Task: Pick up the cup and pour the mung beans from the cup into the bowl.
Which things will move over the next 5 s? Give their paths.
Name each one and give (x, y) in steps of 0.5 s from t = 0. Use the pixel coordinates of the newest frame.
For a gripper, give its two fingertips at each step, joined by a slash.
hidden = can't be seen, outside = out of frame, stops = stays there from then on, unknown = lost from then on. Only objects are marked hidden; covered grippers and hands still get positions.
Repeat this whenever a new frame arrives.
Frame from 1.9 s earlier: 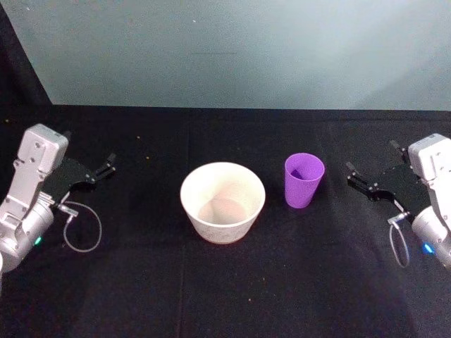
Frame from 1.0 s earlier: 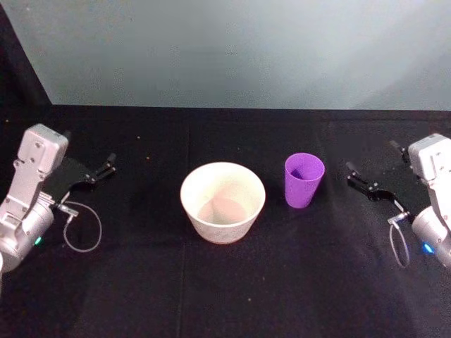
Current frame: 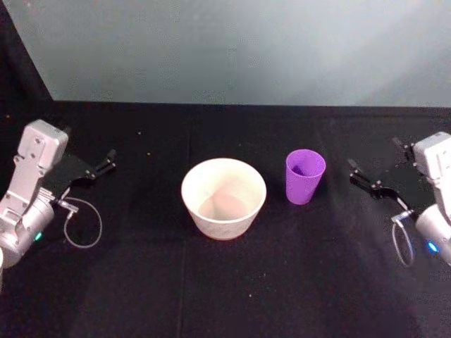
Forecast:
purple cup: (304, 180) (304, 180) (304, 180) (304, 180) (304, 180) (304, 180) (310, 174) (322, 145) (338, 117) stops
right gripper: (350, 161)/(395, 139) (337, 187)/(376, 165) (317, 200)/(351, 177) (296, 190)/(330, 167) (288, 181)/(321, 159) (286, 178)/(320, 157) (292, 170)/(322, 154) (302, 142)/(335, 126) (316, 112)/(352, 96) stops

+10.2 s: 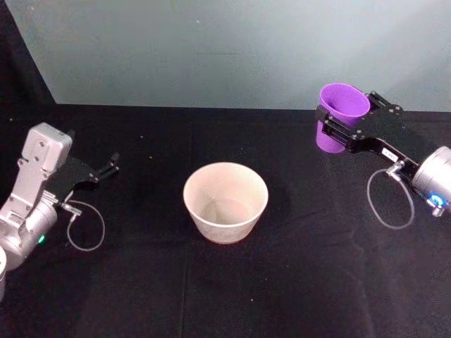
purple cup: (341, 117) (338, 116) (332, 114) (323, 114) (302, 121) (281, 127) (275, 138) (273, 143) (271, 141) (268, 140) (265, 140)
mung beans: hidden hidden hidden hidden hidden (290, 133) (283, 142) (273, 148) (263, 152) (251, 166) (235, 190)
right gripper: (318, 111)/(354, 95) (315, 111)/(352, 94) (310, 109)/(345, 93) (302, 111)/(335, 94) (283, 126)/(309, 101) (264, 142)/(283, 108) (266, 155)/(272, 119) (266, 163)/(259, 127) (267, 162)/(254, 129) (266, 162)/(247, 131) (265, 161)/(242, 133)

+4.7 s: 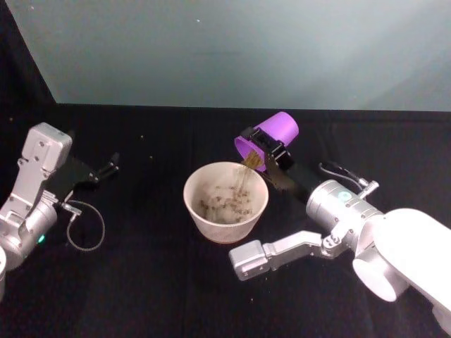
purple cup: (266, 141) (263, 139) (263, 135) (280, 128) (310, 128) (317, 147) (311, 168) (310, 174) stops
mung beans: (243, 177) (230, 198) (224, 207) stops
right gripper: (266, 162)/(245, 132) (264, 160)/(240, 134) (265, 152)/(238, 133) (277, 147)/(262, 118) (295, 141)/(312, 110) (298, 151)/(328, 128) (294, 165)/(324, 148) (293, 171)/(322, 153) (292, 168)/(324, 147) (322, 143)/(364, 124) (376, 130)/(425, 119)

